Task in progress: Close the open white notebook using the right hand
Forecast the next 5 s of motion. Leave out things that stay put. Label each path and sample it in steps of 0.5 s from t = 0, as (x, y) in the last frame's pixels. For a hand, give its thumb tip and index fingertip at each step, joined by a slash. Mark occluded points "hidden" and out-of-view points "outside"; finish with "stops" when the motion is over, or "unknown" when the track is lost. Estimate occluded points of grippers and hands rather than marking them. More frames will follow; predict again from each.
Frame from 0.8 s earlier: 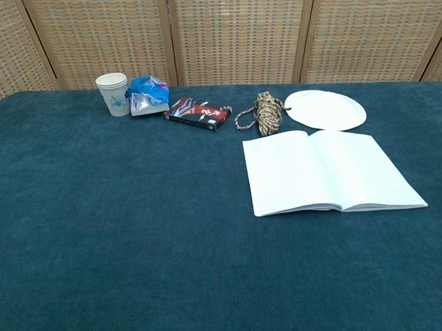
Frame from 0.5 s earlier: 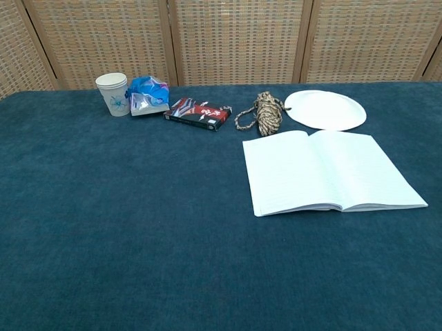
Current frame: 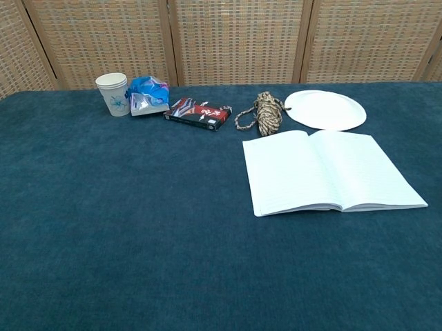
white notebook with yellow spine: (329, 172) (329, 172) (329, 172) (329, 172) (329, 172) (329, 172) (329, 172) (329, 172) (331, 168) (334, 165) (334, 161)
right robot hand: outside outside (423, 171)/(392, 99) (332, 177)/(303, 109) (302, 200)/(275, 138) (293, 213)/(267, 153) (291, 215)/(265, 158) (290, 214)/(265, 157) (289, 197)/(267, 150) (294, 185)/(277, 145) (309, 179)/(297, 137)

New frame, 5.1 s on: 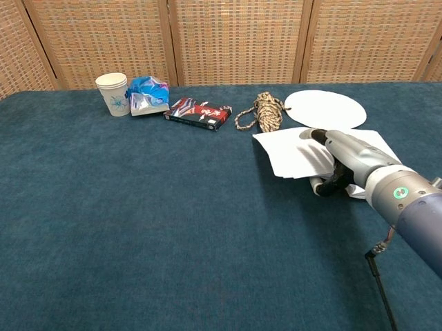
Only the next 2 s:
white notebook with yellow spine: (334, 160) (338, 154) (354, 146) (363, 145) (371, 154)
right robot hand: (312, 177)/(300, 136) (325, 165)/(310, 146) (345, 148)/(339, 122) (371, 141)/(374, 100) (399, 146)/(401, 95)

